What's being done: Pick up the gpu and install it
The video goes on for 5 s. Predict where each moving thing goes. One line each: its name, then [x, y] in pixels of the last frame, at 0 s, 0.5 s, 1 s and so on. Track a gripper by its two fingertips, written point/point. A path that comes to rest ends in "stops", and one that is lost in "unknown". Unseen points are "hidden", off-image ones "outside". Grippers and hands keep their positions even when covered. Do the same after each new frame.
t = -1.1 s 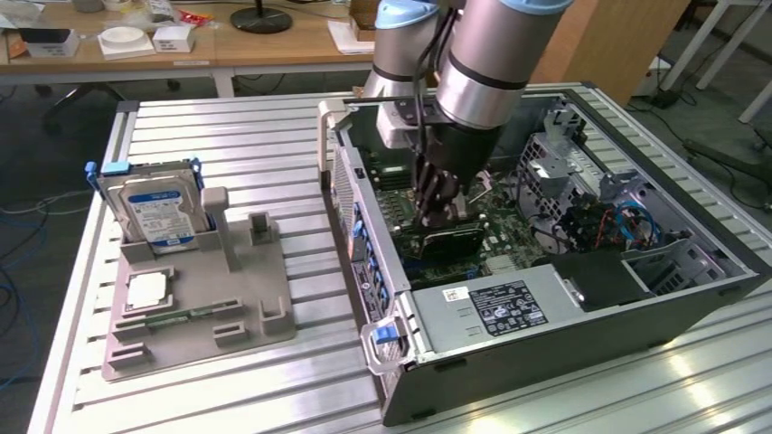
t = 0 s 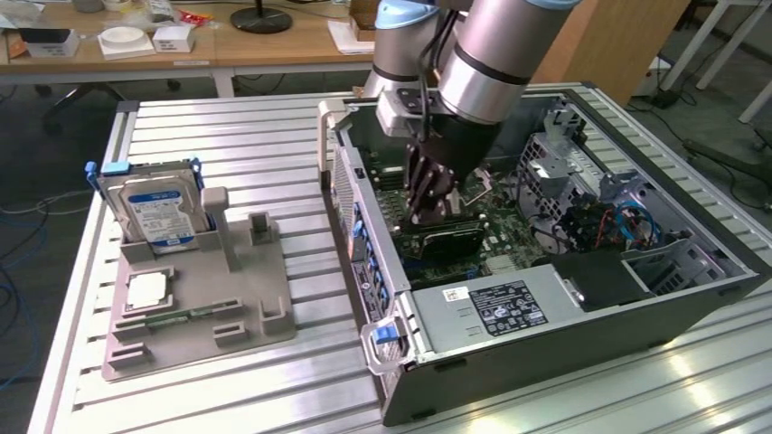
gripper: [409, 233]/[409, 233] [406, 230]/[407, 230] [402, 227]/[402, 227] [398, 224]/[398, 224] [392, 222]/[392, 222] stops

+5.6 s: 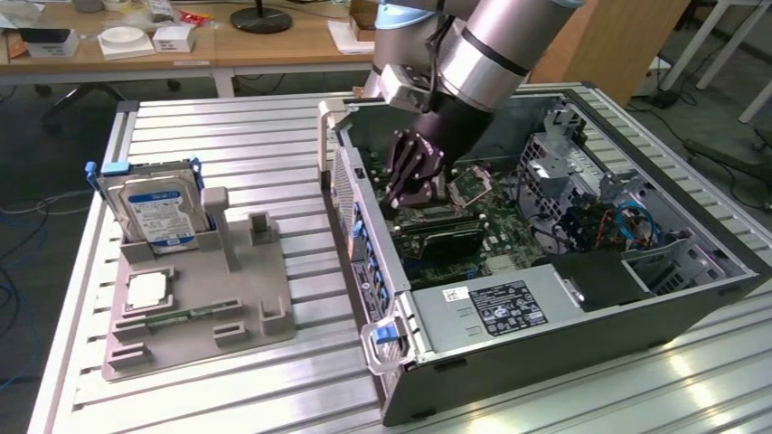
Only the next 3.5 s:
gripper: [385, 219]/[385, 219] [386, 220]/[386, 220] [387, 224]/[387, 224] [385, 225]/[385, 225] [385, 227]/[385, 227] [388, 228]/[388, 228] [396, 227]/[396, 227] [401, 228]/[401, 228]

